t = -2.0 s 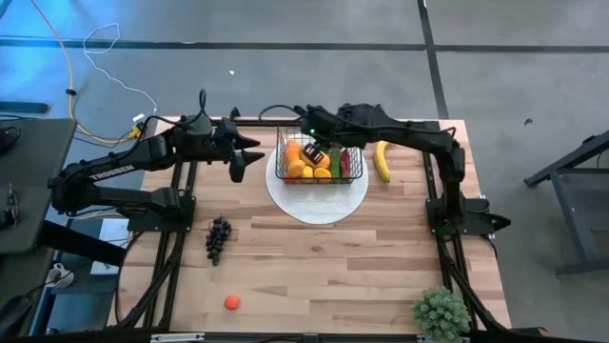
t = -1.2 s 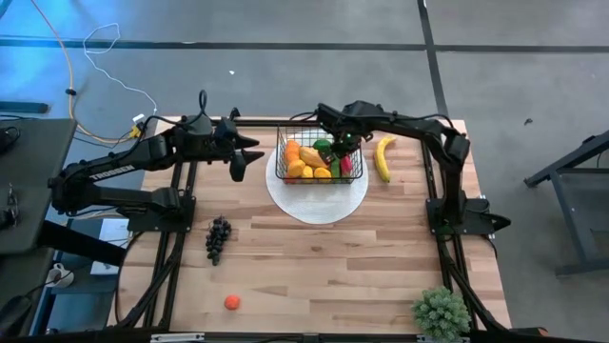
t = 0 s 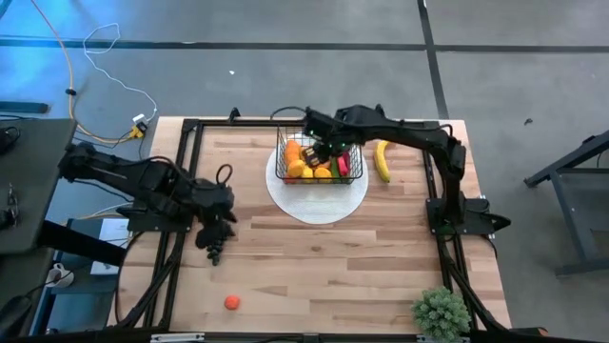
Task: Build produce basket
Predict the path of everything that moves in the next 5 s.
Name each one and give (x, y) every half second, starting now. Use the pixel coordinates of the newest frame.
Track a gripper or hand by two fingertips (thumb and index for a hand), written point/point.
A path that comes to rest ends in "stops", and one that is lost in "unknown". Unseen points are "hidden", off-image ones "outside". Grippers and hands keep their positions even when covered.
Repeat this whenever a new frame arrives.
small red tomato: (231, 302) (231, 302) (231, 302) (231, 302) (232, 302) (237, 297) (256, 265) (272, 222) (282, 176) (287, 160) hidden
robot's left gripper: (237, 222)/(235, 234) (226, 244)/(221, 259) (230, 261)/(224, 279) (233, 288)/(228, 306) (235, 292)/(230, 310) (234, 295)/(232, 305) (251, 278)/(250, 285) (276, 222)/(276, 228) (281, 169)/(283, 174) (287, 159)/(290, 165) (284, 155)/(290, 165)
robot's right gripper: (322, 155)/(330, 151) (317, 170)/(325, 165) (317, 175)/(324, 169) (318, 176)/(325, 170) (319, 176)/(326, 170) (320, 176)/(327, 170) (326, 163)/(333, 157) (330, 154)/(339, 149) (332, 144)/(341, 139) (339, 130)/(347, 125) (346, 120)/(353, 113)

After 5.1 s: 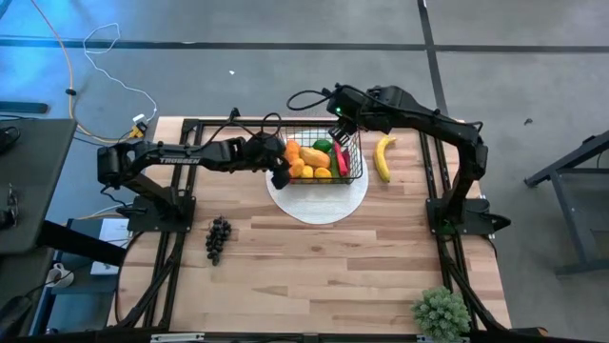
dark grape bunch: (218, 239) (218, 239) (218, 239) (218, 239) (218, 239) (218, 239) (218, 239) (220, 239) (235, 232) (253, 203) (264, 163)
robot's left gripper: (284, 154)/(290, 165) (277, 152)/(285, 162) (252, 178)/(262, 185) (226, 212)/(238, 219) (209, 226)/(222, 231) (207, 232)/(220, 236) (210, 234)/(219, 239) (217, 236)/(218, 236) (240, 233)/(240, 233) (263, 204)/(263, 204) (272, 159)/(272, 159)
robot's right gripper: (347, 119)/(354, 112) (349, 116)/(356, 108) (346, 123)/(353, 116) (343, 135)/(350, 128) (337, 151)/(344, 144) (335, 163)/(342, 157) (339, 173)/(346, 166) (343, 173)/(350, 166) (344, 169)/(352, 162) (347, 140)/(355, 134) (356, 124)/(364, 117)

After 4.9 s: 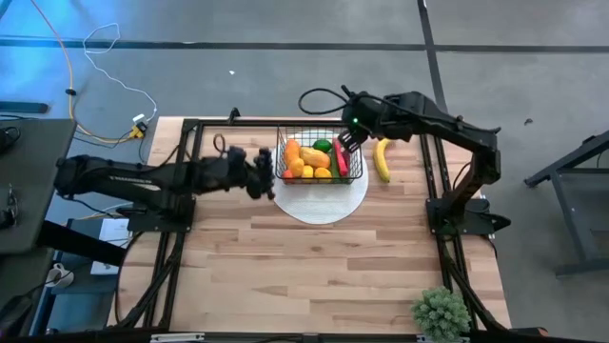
dark grape bunch: (264, 172) (277, 149) (292, 139) (297, 143) stops
robot's left gripper: (272, 171)/(272, 171) (279, 135)/(279, 135) (297, 135)/(297, 135) (297, 138)/(301, 142) (292, 130)/(299, 137) (297, 107)/(303, 116) (289, 72)/(295, 81) (269, 63)/(276, 72) stops
robot's right gripper: (355, 126)/(363, 120) (364, 113)/(372, 106) (370, 107)/(378, 100) (372, 106)/(380, 100) (374, 108)/(382, 102) (377, 110)/(387, 106) (380, 106)/(394, 103) (390, 100)/(403, 98) (387, 134)/(399, 133) (377, 158)/(388, 158) (376, 170)/(386, 171)

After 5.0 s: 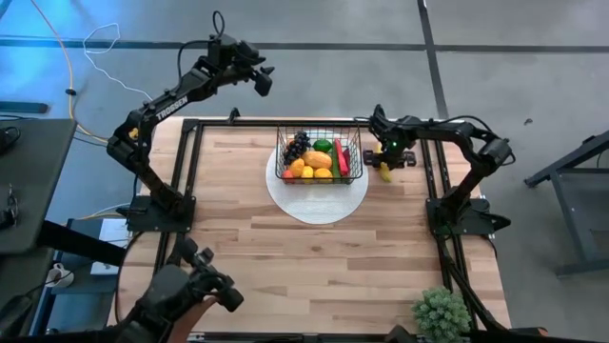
yellow banana: (382, 159) (385, 149) (388, 139) (376, 122) (362, 110) (346, 126) (340, 143) (340, 149) stops
hand on the left: (217, 298)/(190, 272) (227, 313)/(202, 286) (237, 328)/(214, 300) outside outside outside outside outside outside outside outside
robot's left gripper: (265, 60)/(273, 68) (272, 65)/(279, 73) (281, 71)/(288, 79) (290, 86)/(296, 94) (276, 95)/(282, 104) (266, 94)/(272, 102) (264, 93)/(271, 102) (265, 95)/(271, 104) (265, 111)/(270, 121) (271, 147)/(273, 158) (247, 174)/(246, 186)
robot's right gripper: (376, 170)/(386, 171) (379, 171)/(383, 171) (380, 153)/(384, 154) (371, 136)/(374, 136) (354, 125)/(356, 123) (337, 147)/(339, 145) (337, 161)/(341, 159) (335, 160)/(342, 157) (329, 152)/(337, 148) (314, 157)/(319, 151) (308, 162)/(313, 156)

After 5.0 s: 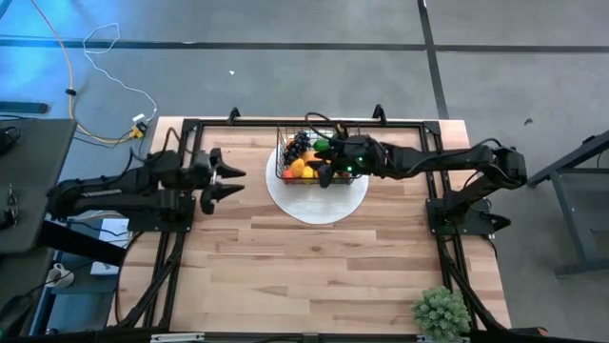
robot's left gripper: (247, 174)/(246, 186) (238, 184)/(236, 196) (242, 189)/(240, 200) stops
robot's right gripper: (308, 162)/(313, 156) (304, 159)/(309, 151) (355, 147)/(358, 137) (390, 167)/(391, 158) (391, 180)/(392, 171) (383, 187)/(384, 179) (381, 191)/(382, 184) stops

